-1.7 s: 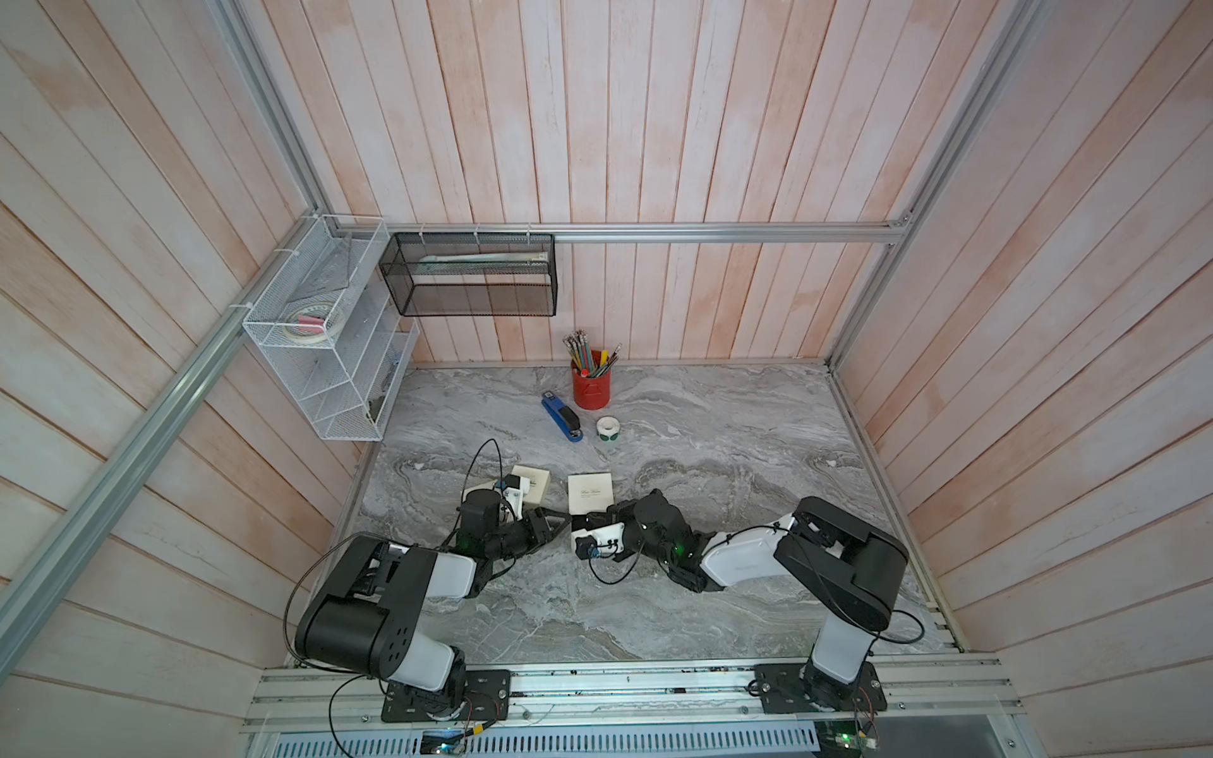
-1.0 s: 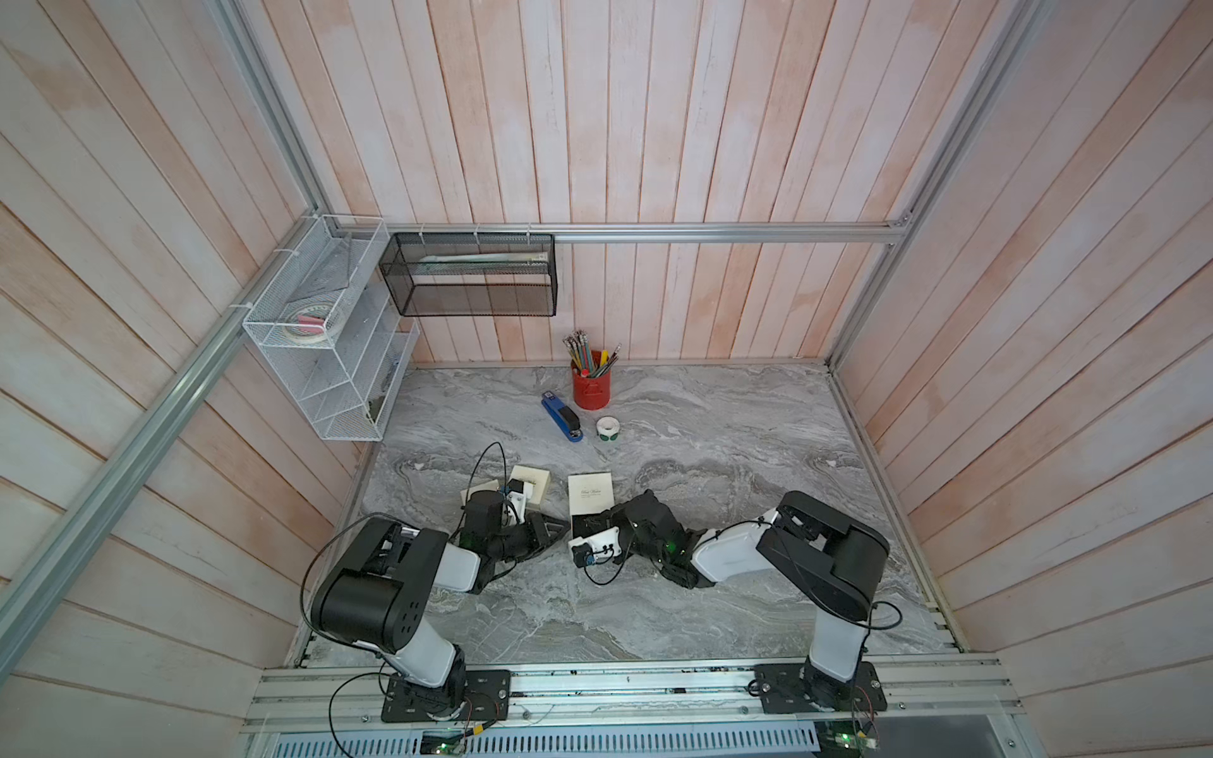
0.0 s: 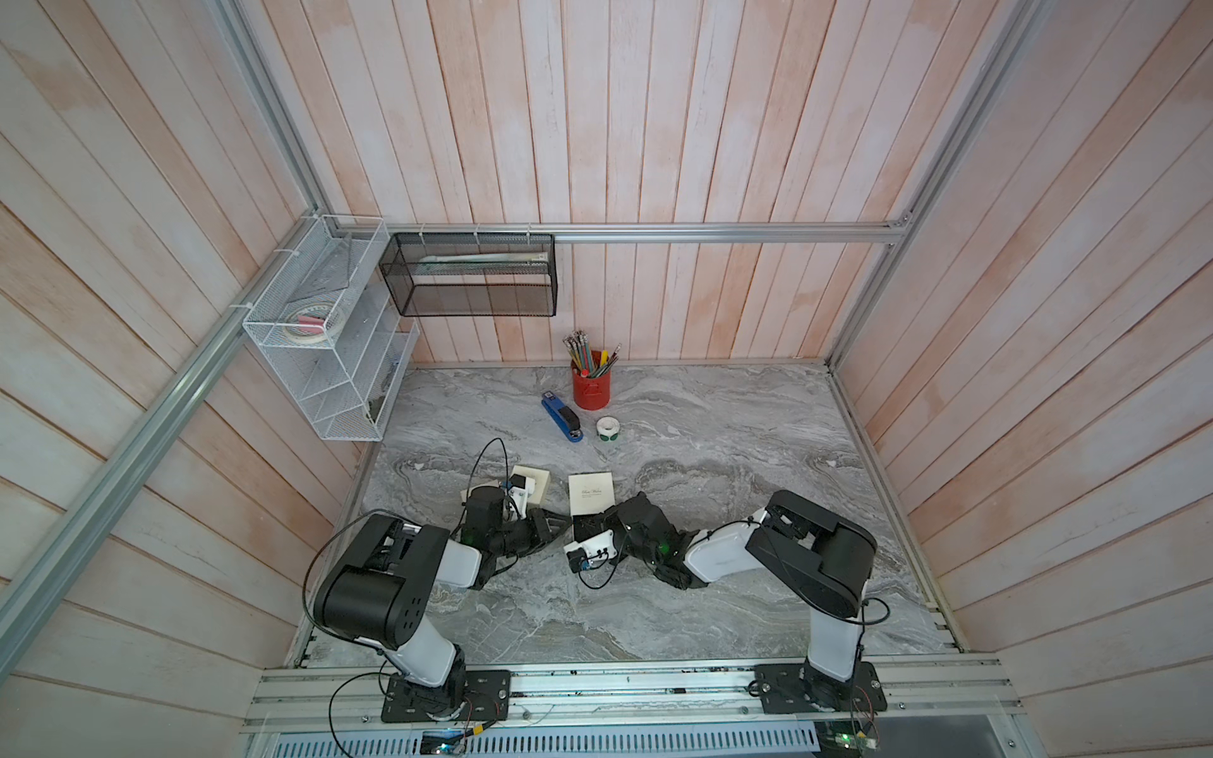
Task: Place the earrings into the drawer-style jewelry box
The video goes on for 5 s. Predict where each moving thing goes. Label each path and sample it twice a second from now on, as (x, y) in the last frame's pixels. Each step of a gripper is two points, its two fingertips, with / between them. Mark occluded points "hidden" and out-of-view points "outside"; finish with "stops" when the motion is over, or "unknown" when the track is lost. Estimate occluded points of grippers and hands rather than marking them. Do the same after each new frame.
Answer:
robot's right gripper: (585, 522)/(585, 522) (583, 526)/(583, 525) (583, 530)/(583, 530) (586, 531)/(586, 531) (587, 531)/(587, 530) (586, 530)/(586, 530) (582, 521)/(582, 521) (583, 481)/(588, 470) (581, 486)/(584, 483) (579, 517)/(584, 509) (580, 529)/(586, 517)

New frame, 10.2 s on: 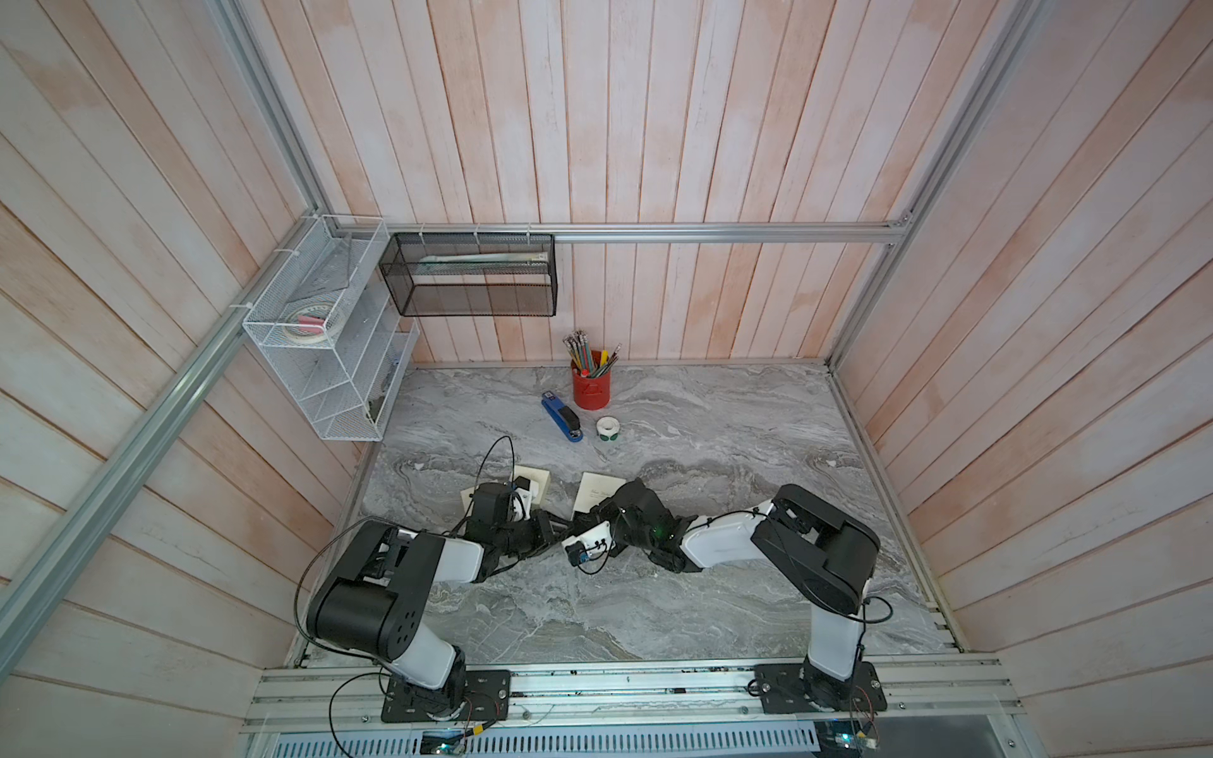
robot's right gripper: (582, 518)/(581, 517) (583, 519)/(582, 519) (585, 524)/(585, 524) (586, 526)/(586, 525) (589, 525)/(587, 517) (586, 505)/(586, 504) (570, 476)/(570, 475) (582, 514)/(582, 514) (583, 519)/(583, 519) (582, 521)/(583, 521) (615, 465)/(615, 465)

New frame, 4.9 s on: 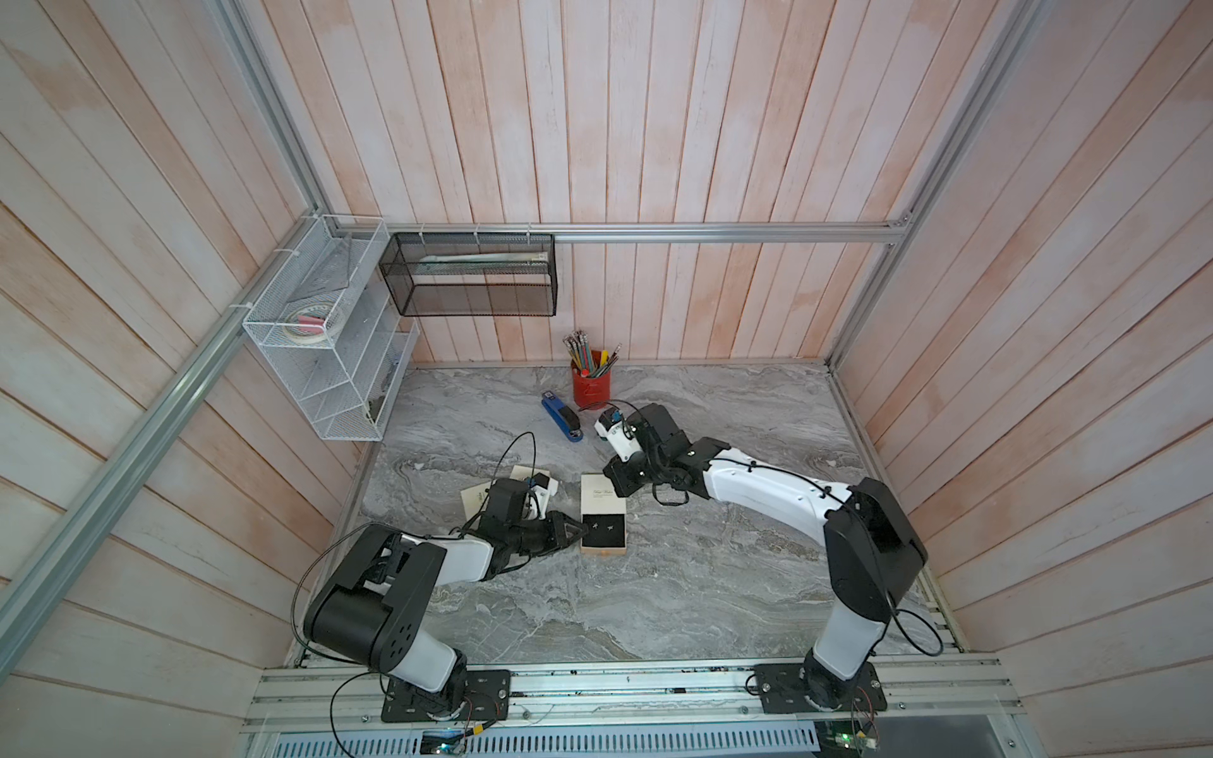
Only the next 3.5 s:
robot's left gripper: (581, 533)/(588, 531) (616, 528)/(629, 524) (579, 461)/(601, 458) (585, 466)/(608, 463) (601, 477)/(621, 474) (611, 487)/(630, 486) (546, 449)/(585, 447) (439, 475)/(489, 462)
robot's right gripper: (605, 473)/(605, 473) (655, 475)/(658, 475) (669, 516)/(670, 516) (655, 541)/(657, 541) (651, 532)/(653, 531) (639, 520)/(644, 519) (673, 473)/(714, 472) (775, 457)/(823, 470)

